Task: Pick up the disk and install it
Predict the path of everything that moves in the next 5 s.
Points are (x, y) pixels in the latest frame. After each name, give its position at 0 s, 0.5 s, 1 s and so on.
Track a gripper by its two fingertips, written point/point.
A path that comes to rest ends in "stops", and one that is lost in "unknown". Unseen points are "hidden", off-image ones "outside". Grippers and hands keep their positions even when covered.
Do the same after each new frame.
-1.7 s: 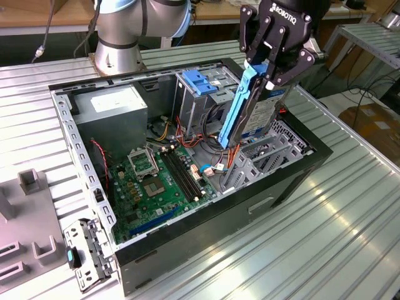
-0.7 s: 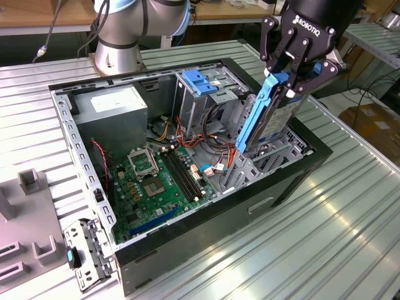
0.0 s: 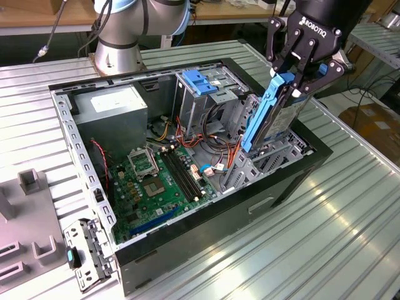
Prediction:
hard disk in blue caddy: (284, 108) (285, 110) (286, 111) (286, 113) (286, 114) (285, 115) (285, 115) (283, 118) (282, 120) (281, 123) (279, 125)
gripper: (275, 92)/(286, 103) (275, 93)/(287, 104) (276, 95)/(287, 106) (277, 96)/(288, 107) (276, 97)/(288, 108) (276, 98)/(287, 109) (275, 100)/(286, 111) (274, 101)/(285, 112) (273, 104)/(284, 114) (272, 106)/(283, 117) (271, 109)/(282, 120)

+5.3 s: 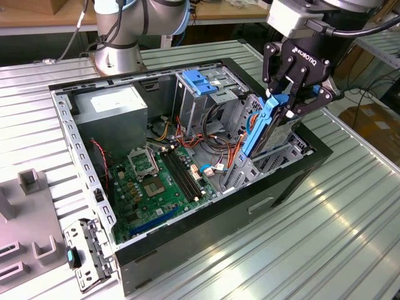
hard disk in blue caddy: (279, 126) (278, 128) (277, 129) (277, 129) (277, 129) (275, 132) (273, 136) (267, 145) (261, 155) (256, 162) (256, 162)
gripper: (271, 111)/(281, 121) (270, 113)/(280, 124) (269, 114)/(280, 124) (269, 114)/(280, 124) (269, 114)/(280, 125) (268, 117)/(278, 127) (266, 120)/(276, 131) (266, 120)/(276, 131) (264, 119)/(277, 132) (264, 123)/(274, 135) (268, 133)/(269, 134)

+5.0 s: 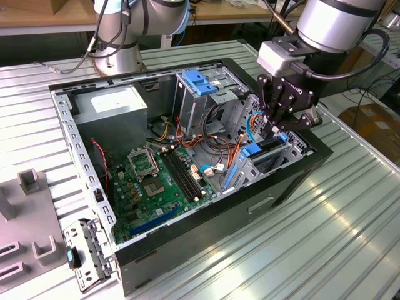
gripper: (268, 133)/(269, 134) (268, 135)/(268, 135) (268, 135)/(268, 135) (268, 135)/(268, 135) (270, 134)/(270, 135) (274, 133)/(274, 133) (276, 132)/(277, 132) (277, 131)/(278, 131) stops

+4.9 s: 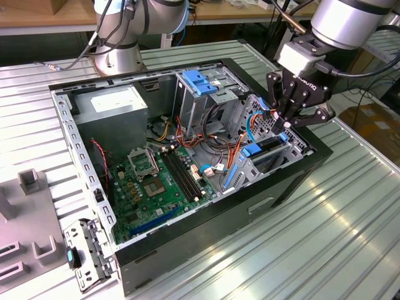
gripper: (278, 129)/(279, 129) (279, 129)/(279, 129) (281, 128)/(281, 128) (283, 127)/(283, 127) (284, 127)/(284, 127) (284, 126)/(285, 126) (284, 125)/(284, 125) (285, 121)/(285, 121) (288, 118)/(288, 119) stops

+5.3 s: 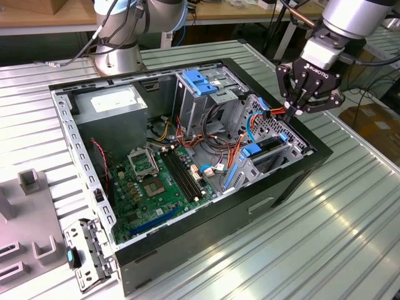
gripper: (288, 117)/(289, 117) (289, 116)/(289, 116) (289, 115)/(289, 115) (289, 114)/(290, 114) (290, 114)/(290, 114) (288, 112)/(292, 115) (287, 111)/(294, 115) (287, 111)/(294, 115) (288, 112)/(295, 114) (288, 110)/(295, 113) (286, 107)/(293, 110)

